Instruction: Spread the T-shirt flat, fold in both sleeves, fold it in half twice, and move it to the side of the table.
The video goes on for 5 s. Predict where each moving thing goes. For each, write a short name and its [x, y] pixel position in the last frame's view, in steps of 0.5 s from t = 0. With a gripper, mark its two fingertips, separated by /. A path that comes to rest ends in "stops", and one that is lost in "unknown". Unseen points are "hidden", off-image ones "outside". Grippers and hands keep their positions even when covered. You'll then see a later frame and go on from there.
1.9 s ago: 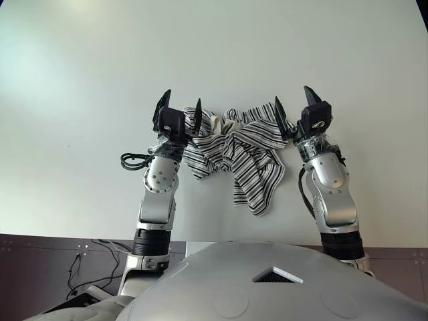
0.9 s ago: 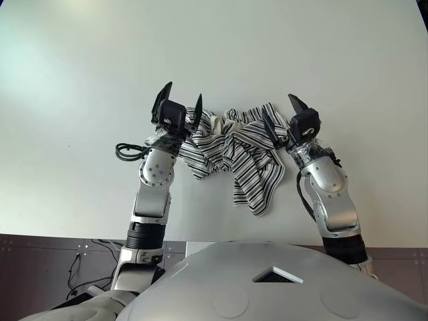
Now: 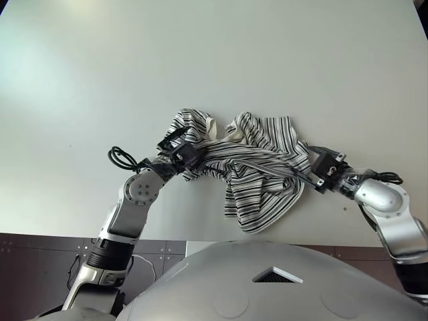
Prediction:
black and white striped T-shirt: [246, 162] [255, 171] [255, 171] [255, 171] [255, 170] [254, 170] [254, 169] [253, 168] [251, 159] [261, 101] [263, 71]
left gripper: [191, 126]/[221, 171] [195, 97]/[215, 121] [206, 114]/[211, 103] [217, 123]/[215, 107] [217, 116]/[214, 109] [216, 115]/[214, 111] [214, 113]/[213, 110] [213, 111]/[212, 109] [208, 93]/[208, 89] [171, 18]/[170, 16] outside
right gripper: [292, 171]/[307, 147] [308, 156]/[321, 127] [285, 124]/[285, 127] [273, 113]/[269, 125] [268, 120]/[267, 123] [264, 121]/[264, 124] [262, 120]/[262, 123] [260, 119]/[260, 122] [276, 104]/[276, 107] [368, 19]/[369, 23] outside

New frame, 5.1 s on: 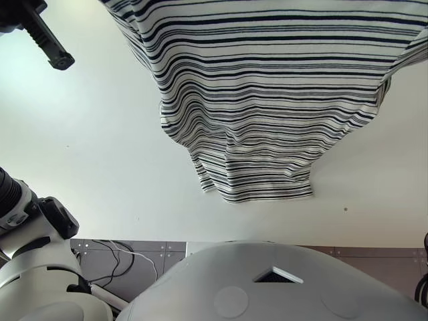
black and white striped T-shirt: [263, 67] [258, 84] [252, 100] [248, 114] [246, 115] [246, 117] [244, 131] [242, 150] [241, 149] [244, 148] [247, 145]
left gripper: outside outside outside [211, 86]/[213, 84] [207, 171]/[208, 177] [202, 186]/[202, 191] [183, 204]/[182, 209] [196, 186]/[194, 192] [222, 158]/[222, 164] [213, 188]/[212, 193] [210, 189]/[208, 194]
right gripper: outside outside outside [298, 58]/[307, 47] [299, 168]/[301, 155] [299, 176]/[301, 166] [300, 199]/[301, 187] [306, 171]/[310, 157] [310, 97]/[321, 79] [316, 80]/[328, 63] [321, 79]/[336, 63]

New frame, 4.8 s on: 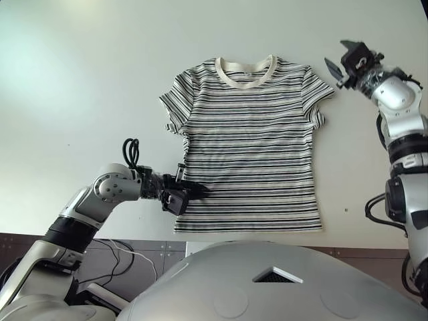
black and white striped T-shirt: [247, 145] [246, 145] [255, 151] [257, 152] [257, 152] [257, 152] [256, 151] [254, 149] [253, 148] [263, 148] [265, 148]
left gripper: [209, 189]/[208, 195] [210, 189]/[209, 193] [211, 193]/[209, 198] [245, 116]/[245, 124] [280, 101]/[279, 108] [274, 98]/[273, 105] [253, 98]/[254, 104] [237, 102]/[238, 107] [236, 103]/[237, 108] [233, 104]/[233, 108] [189, 62]/[190, 59]
right gripper: [324, 58]/[340, 41] [316, 111]/[328, 96] [332, 129]/[347, 115] [331, 123]/[348, 108] [318, 117]/[334, 101] [315, 123]/[330, 108] [316, 129]/[330, 114] [317, 126]/[332, 112] [320, 120]/[334, 106] [335, 122]/[351, 110] [368, 98]/[390, 87]

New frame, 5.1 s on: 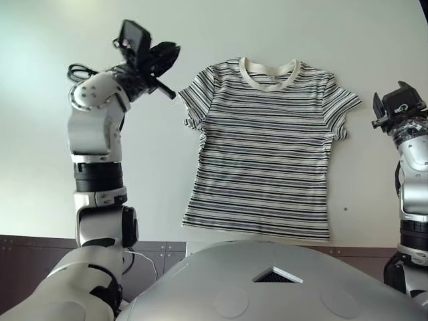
left gripper: [178, 51]/[180, 46] [175, 98]/[176, 92] [183, 96]/[184, 91] [187, 91]/[188, 87] [211, 71]/[212, 68] [232, 71]/[233, 67] [249, 75]/[251, 71] [252, 80]/[254, 75] [254, 83]/[256, 79] [255, 85]/[258, 81] [256, 85]/[258, 81]
right gripper: [375, 92]/[399, 81] [376, 87]/[399, 76] [369, 90]/[391, 78] [366, 90]/[389, 78] [364, 90]/[385, 80] [362, 101]/[370, 102] [357, 106]/[357, 112] [355, 102]/[354, 107] [352, 93]/[351, 97] [324, 91]/[323, 95] [296, 94]/[297, 100]

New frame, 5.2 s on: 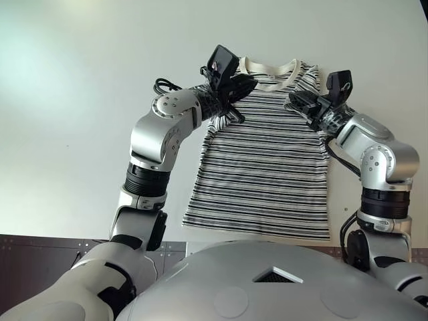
left gripper: [255, 85]/[258, 81] [247, 88]/[249, 84] [235, 89]/[237, 87] [211, 112]/[213, 118] [188, 198]/[186, 207] [182, 226]/[178, 237] [189, 216]/[183, 229] [194, 209]/[188, 223] [193, 219]/[190, 225] stops
right gripper: [289, 94]/[290, 102] [337, 108]/[340, 114] [308, 127]/[314, 123] [304, 143]/[311, 137] [331, 173]/[337, 165] [340, 185]/[345, 176] [337, 184]/[341, 175] [333, 183]/[338, 174] [331, 184]/[334, 175] [341, 205]/[341, 196] [333, 230]/[331, 221]

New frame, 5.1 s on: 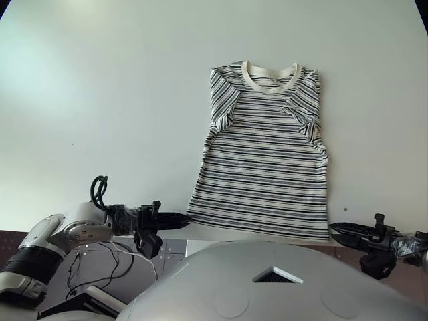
black and white striped T-shirt: [263, 153] [263, 153] [262, 156] [262, 154] [263, 127] [266, 103] [265, 105] [265, 113] [258, 132] [247, 137] [247, 138]
left gripper: [192, 218]/[189, 223] [192, 219]/[189, 223] [192, 224]/[190, 227] [193, 222]/[191, 225] [197, 145]/[196, 149] [200, 60]/[201, 63] [215, 84]/[216, 90] [238, 121]/[238, 132] [213, 117]/[213, 126] [203, 132]/[202, 143] [195, 165]/[195, 180]
right gripper: [331, 235]/[328, 225] [326, 238]/[318, 222] [325, 237]/[320, 228] [327, 222]/[325, 218] [338, 129]/[338, 124] [329, 61]/[333, 55] [314, 75]/[319, 68] [314, 107]/[317, 94] [307, 160]/[306, 150] [300, 176]/[301, 161] [319, 179]/[322, 161]

